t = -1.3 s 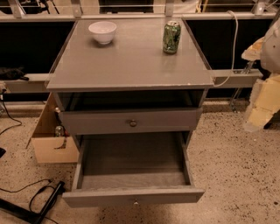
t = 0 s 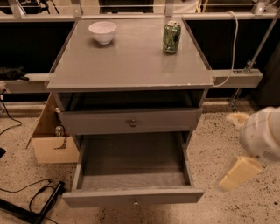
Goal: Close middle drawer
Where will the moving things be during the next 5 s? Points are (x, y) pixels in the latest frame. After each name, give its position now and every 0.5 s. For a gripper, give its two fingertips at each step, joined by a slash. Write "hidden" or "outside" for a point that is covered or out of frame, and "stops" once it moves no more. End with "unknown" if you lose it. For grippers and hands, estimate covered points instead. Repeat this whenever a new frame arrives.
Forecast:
gray wooden drawer with metal knob: (133, 169) (133, 169) (133, 169) (133, 169) (133, 169) (133, 169) (133, 168) (133, 165) (133, 161) (133, 159) (133, 155)
robot gripper: (220, 188)/(227, 117) (194, 221)/(209, 162) (182, 222)/(199, 176) (179, 221)/(190, 189) (176, 218)/(180, 202) (169, 211)/(172, 204) (166, 207)/(168, 203) (164, 203)/(166, 200) (162, 195)/(163, 192) (161, 191)/(162, 188) (160, 189)/(161, 186)

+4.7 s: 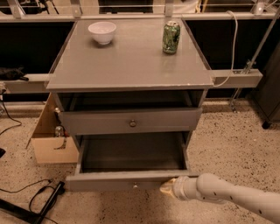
gray wooden drawer with metal knob: (133, 158) (133, 154) (133, 150) (133, 146) (133, 141) (133, 141) (133, 140) (133, 140) (133, 140) (133, 138) (133, 138)
robot gripper: (160, 190)/(161, 187) (158, 185)/(159, 182) (154, 174)/(155, 171) (153, 166)/(154, 164) (153, 166)/(154, 163) (153, 166)/(154, 164) (151, 165)/(152, 162) (147, 162)/(149, 159) (144, 159)/(145, 156) (143, 154)/(144, 152) (142, 160)/(143, 158)

